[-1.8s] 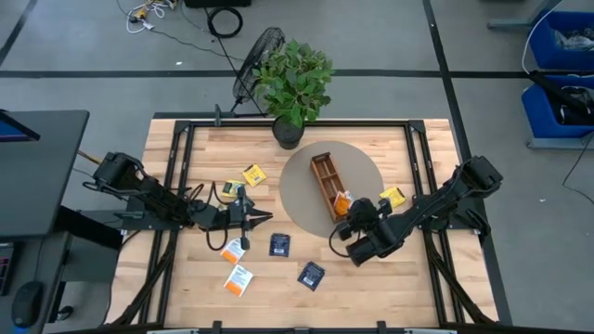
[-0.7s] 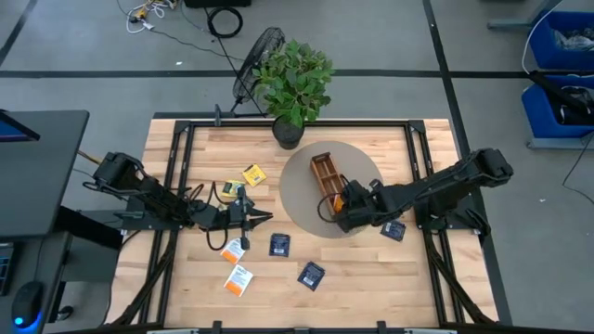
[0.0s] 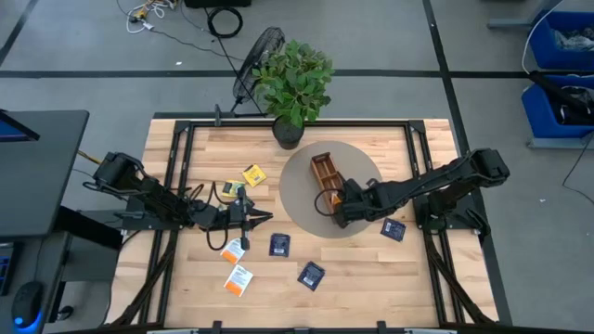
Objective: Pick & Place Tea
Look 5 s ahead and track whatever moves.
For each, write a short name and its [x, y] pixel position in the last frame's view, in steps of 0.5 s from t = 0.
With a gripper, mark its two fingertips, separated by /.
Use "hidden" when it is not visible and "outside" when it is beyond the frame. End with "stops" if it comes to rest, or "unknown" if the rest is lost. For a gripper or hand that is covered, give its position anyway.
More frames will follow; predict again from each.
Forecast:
robot's left gripper: [273, 214]/[273, 216] [273, 214]/[273, 216] [273, 214]/[273, 216] [273, 214]/[273, 216] [273, 214]/[273, 216] [273, 214]/[273, 216] [273, 216]/[273, 218] [273, 222]/[273, 224] [271, 222]/[271, 224] [255, 215]/[255, 217] [248, 223]/[248, 225]
robot's right gripper: [345, 202]/[349, 199] [346, 201]/[346, 200] [352, 208]/[352, 208] [353, 205]/[353, 205] [351, 209]/[351, 209] [352, 206]/[359, 201] [339, 223]/[344, 217] [321, 259]/[321, 256] [329, 258]/[329, 258] [355, 236]/[354, 236] [357, 237]/[356, 235]

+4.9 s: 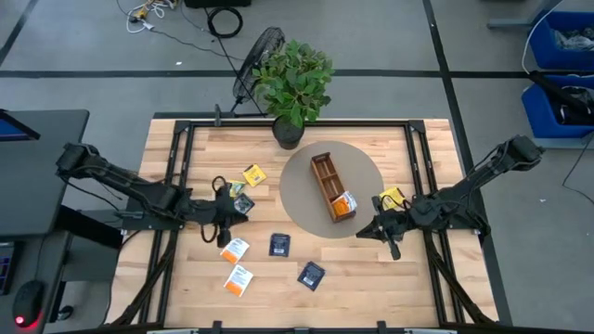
orange and white tea bag: [235, 250] [235, 250] [235, 250] [235, 250] [236, 249] [237, 247] [249, 238] [268, 224] [279, 212] [289, 212] [293, 209]
robot's left gripper: [248, 218]/[248, 220] [248, 230]/[248, 236] [233, 232]/[234, 240] [232, 233]/[234, 241] [232, 238]/[235, 246] [235, 238]/[235, 240] [251, 234]/[251, 234] [272, 217]/[272, 217] [277, 203]/[277, 203] [289, 204]/[289, 204] [293, 200]/[293, 200]
robot's right gripper: [357, 237]/[356, 235] [358, 240]/[356, 232] [358, 241]/[355, 232] [358, 241]/[355, 232] [358, 241]/[355, 232] [358, 239]/[355, 230] [354, 228]/[353, 219] [347, 219]/[347, 212] [324, 206]/[327, 198] [303, 209]/[307, 201] [302, 208]/[306, 200]

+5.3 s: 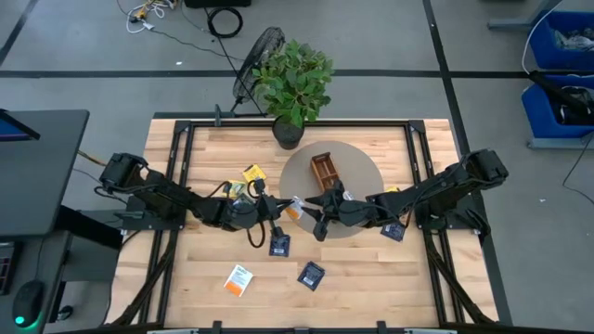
orange and white tea bag: [295, 208] [297, 209] [323, 201] [337, 199] [339, 203] stops
robot's right gripper: [302, 207]/[305, 200] [303, 205]/[303, 204] [325, 201]/[325, 201] [345, 197]/[345, 197] [343, 202]/[343, 202] [351, 200]/[351, 200] [351, 198]/[351, 198] [347, 203]/[347, 203] [345, 204]/[348, 203] [345, 202]/[351, 198] [339, 203]/[344, 198]

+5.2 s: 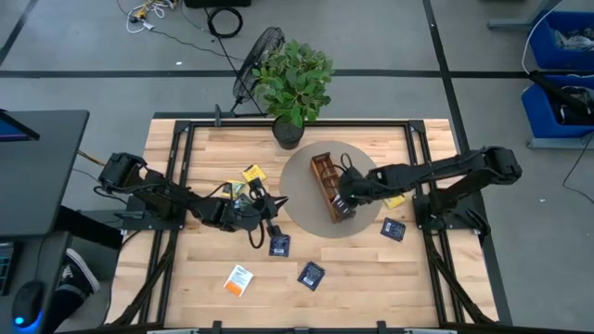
robot's left gripper: [287, 197]/[288, 198] [287, 197]/[288, 198] [287, 197]/[288, 198] [287, 196]/[287, 198] [287, 197]/[287, 198] [290, 203]/[290, 205] [285, 237]/[285, 239] [257, 256]/[257, 258] [247, 252]/[247, 253] [242, 262]/[240, 268] [238, 261]/[236, 273]
robot's right gripper: [342, 200]/[348, 195] [344, 200]/[349, 196] [348, 197]/[348, 197] [347, 203]/[348, 203] [345, 204]/[346, 203] [344, 210]/[348, 204] [338, 250]/[338, 245] [345, 271]/[344, 268] [353, 257]/[352, 254] stops

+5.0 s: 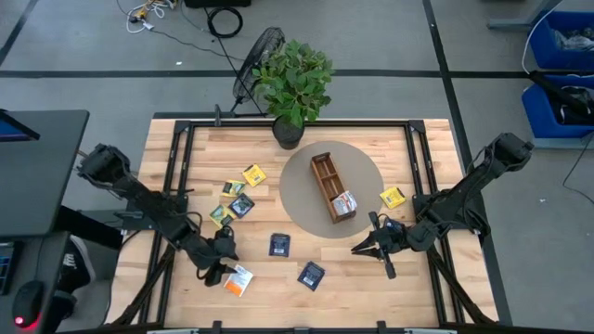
orange and white tea bag: [239, 280] [238, 281] [237, 282] [238, 282] [242, 278] [250, 270] [267, 257] [285, 242] [289, 236] [291, 232] [293, 230]
robot's left gripper: [238, 261]/[236, 273] [239, 263]/[237, 273] [244, 265]/[241, 275] [241, 270]/[237, 280] [244, 263]/[242, 271] [248, 264]/[248, 264] [270, 249]/[270, 249] [286, 233]/[286, 233] [288, 227]/[288, 227] stops
robot's right gripper: [352, 254]/[351, 251] [352, 254]/[351, 251] [352, 252]/[351, 250] [352, 252]/[351, 249] [351, 250]/[351, 247] [349, 243]/[349, 240] [338, 231]/[338, 227] [306, 235]/[308, 221] [296, 228]/[300, 217] [296, 228]/[299, 217] [298, 223]/[298, 223]

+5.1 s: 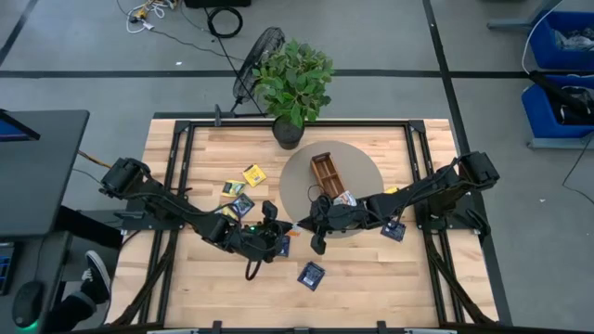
orange and white tea bag: [293, 230] [306, 222] [328, 208] [338, 203] stops
robot's left gripper: [292, 226]/[291, 228] [289, 244]/[289, 248] [276, 238]/[276, 240] [271, 234]/[271, 236] stops
robot's right gripper: [298, 223]/[298, 223] [309, 220]/[309, 220] [340, 205]/[340, 205] [347, 201]/[347, 201] [347, 201]/[347, 201] [349, 201]/[349, 201] [345, 208]/[347, 206] [342, 204]/[351, 197] [341, 201]/[348, 196] [343, 202]/[343, 202] [346, 205]/[346, 205]

